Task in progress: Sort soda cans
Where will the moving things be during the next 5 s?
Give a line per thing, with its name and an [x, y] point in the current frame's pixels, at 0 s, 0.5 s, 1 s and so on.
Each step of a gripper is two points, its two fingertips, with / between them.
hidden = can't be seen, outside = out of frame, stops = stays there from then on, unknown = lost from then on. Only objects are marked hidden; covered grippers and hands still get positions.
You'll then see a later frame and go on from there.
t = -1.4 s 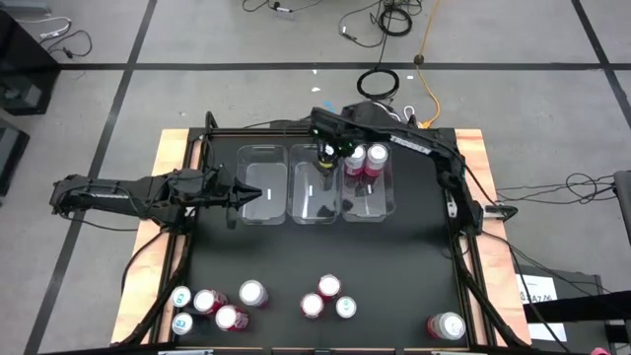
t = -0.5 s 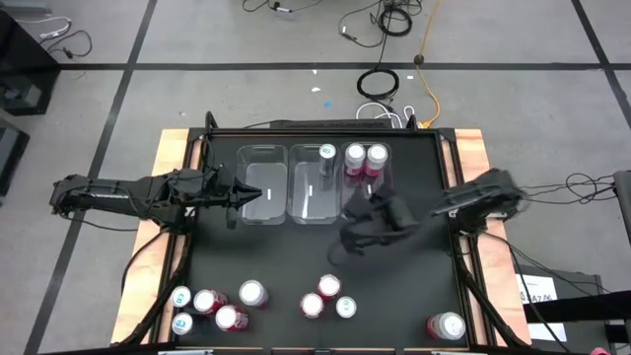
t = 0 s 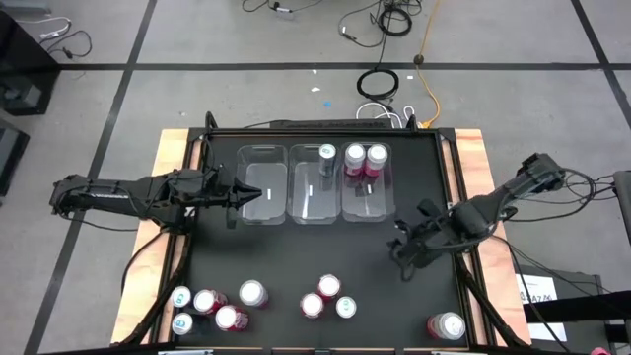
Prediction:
right gripper: [396, 223]/[387, 245] [396, 231]/[387, 252] [396, 238]/[387, 260] [403, 245]/[394, 267] [414, 252]/[405, 272] [421, 255]/[411, 275] [421, 254]/[411, 273] [423, 250]/[413, 270] [424, 252]/[414, 272] [427, 283]/[416, 301] [448, 304]/[434, 320]

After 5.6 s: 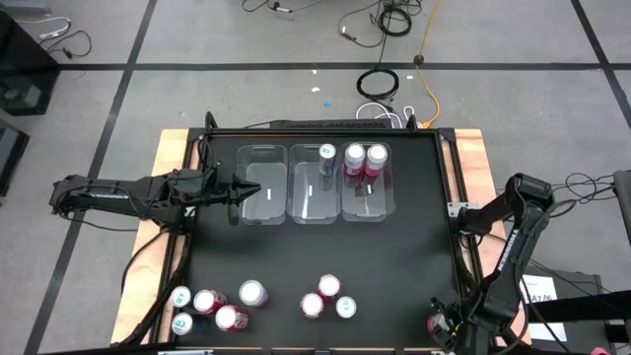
pink bottle with silver cap: [446, 326] [446, 326] [446, 324] [416, 282] [382, 218] [375, 183] stops
right gripper: [452, 317]/[438, 336] [451, 318]/[440, 334] [451, 317]/[440, 332] [423, 273]/[414, 290] [387, 208]/[384, 226] [374, 175]/[377, 192] [373, 175]/[376, 192] [373, 174]/[376, 192] [372, 173]/[376, 192] [372, 170]/[376, 193] [371, 165]/[375, 190]

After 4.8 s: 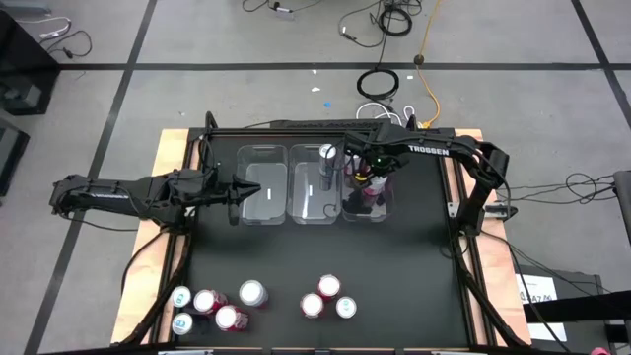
left gripper: [261, 188]/[261, 185] [261, 188]/[261, 185] [261, 188]/[261, 185] [262, 188]/[262, 185] [262, 188]/[262, 185] [272, 203]/[272, 200] [290, 218]/[290, 215] [304, 230]/[304, 223] [318, 243]/[317, 231] [319, 248]/[317, 225] [317, 269]/[320, 244]
right gripper: [372, 169]/[376, 194] [370, 159]/[374, 182] [370, 178]/[374, 202] [368, 190]/[369, 214] [366, 201]/[364, 226] [377, 219]/[371, 243] [378, 243]/[372, 257] [386, 241]/[383, 252] [395, 240]/[394, 248] [396, 240]/[395, 247] [402, 236]/[400, 248]

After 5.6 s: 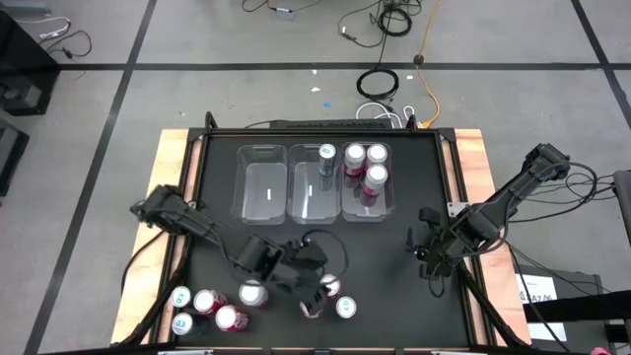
left gripper: [314, 299]/[326, 275] [313, 306]/[326, 282] [312, 314]/[325, 289] [315, 312]/[329, 289] [329, 305]/[342, 281] [334, 293]/[346, 269] [332, 291]/[345, 268] [327, 297]/[341, 273] [320, 307]/[335, 283] [313, 317]/[328, 294] [308, 320]/[324, 296]

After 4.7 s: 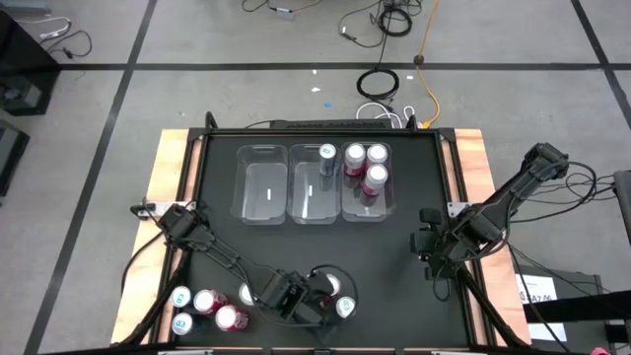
left gripper: [310, 321]/[325, 298] [307, 319]/[323, 296] [307, 319]/[322, 295] [306, 319]/[322, 295] [306, 318]/[320, 295] [306, 316]/[319, 296] [306, 313]/[317, 295] [302, 291]/[311, 274] [293, 212]/[297, 194] [276, 164]/[275, 147] [264, 168]/[262, 151]
right gripper: [415, 234]/[411, 251] [415, 234]/[411, 251] [415, 234]/[411, 251] [415, 234]/[411, 251] [415, 234]/[411, 251] [415, 234]/[411, 251] [415, 234]/[411, 251] [413, 234]/[409, 251] [407, 237]/[405, 248] [403, 236]/[402, 244] [402, 233]/[400, 239]

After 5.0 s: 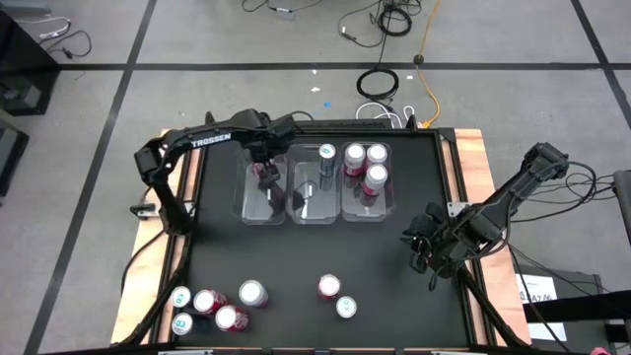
left gripper: [264, 168]/[262, 151] [258, 168]/[255, 151] [257, 169]/[254, 152] [257, 169]/[254, 152] [257, 171]/[254, 149] [258, 161]/[254, 136] [268, 184]/[267, 160] [282, 234]/[287, 210] [294, 268]/[303, 244] [303, 276]/[312, 252] [311, 285]/[322, 261]

